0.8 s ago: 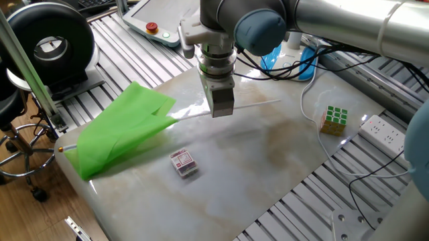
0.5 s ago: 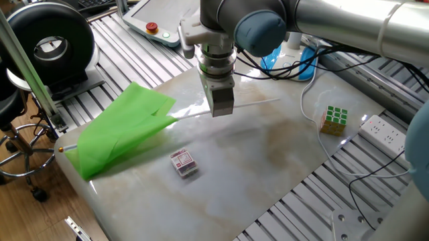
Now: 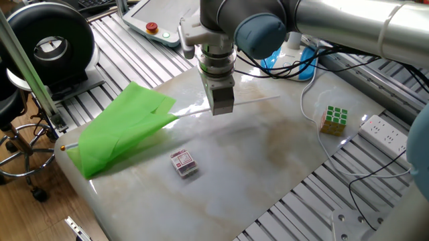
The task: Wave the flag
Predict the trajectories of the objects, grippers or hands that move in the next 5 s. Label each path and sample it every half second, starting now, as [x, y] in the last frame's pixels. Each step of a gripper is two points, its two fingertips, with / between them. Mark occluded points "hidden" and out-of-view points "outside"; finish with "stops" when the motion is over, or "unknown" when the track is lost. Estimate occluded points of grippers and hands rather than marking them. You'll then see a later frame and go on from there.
green flag on white pole: [137, 125] [139, 124] [139, 121] [139, 120] [133, 109] [142, 127] [138, 127] [131, 114] [148, 123] [143, 118] [138, 114]
gripper: [214, 109]/[213, 107] [217, 103]/[216, 101] [223, 90]/[222, 89] [227, 81]/[227, 79] [223, 82]/[223, 80] [231, 69]/[229, 67] [221, 79]/[220, 77] [220, 86]/[220, 84] [236, 68]/[235, 66] [218, 90]/[218, 88] [225, 91]/[225, 90]

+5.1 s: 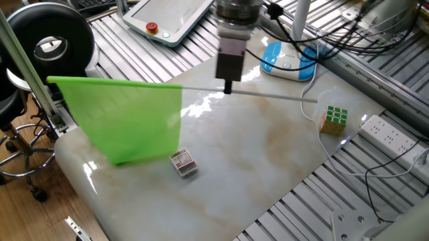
green flag on white pole: [137, 113] [143, 114] [133, 114] [131, 116] [138, 121] [148, 129] [149, 130] [140, 125] [144, 123] [145, 128] [147, 133]
gripper: [227, 91]/[227, 90] [237, 93]/[237, 92] [221, 92]/[222, 91] [210, 94]/[211, 92] [228, 84]/[228, 82] [238, 72]/[236, 70] [235, 79]/[234, 77] [232, 89]/[231, 88] [234, 93]/[235, 91] [237, 86]/[238, 84] [230, 89]/[235, 77]

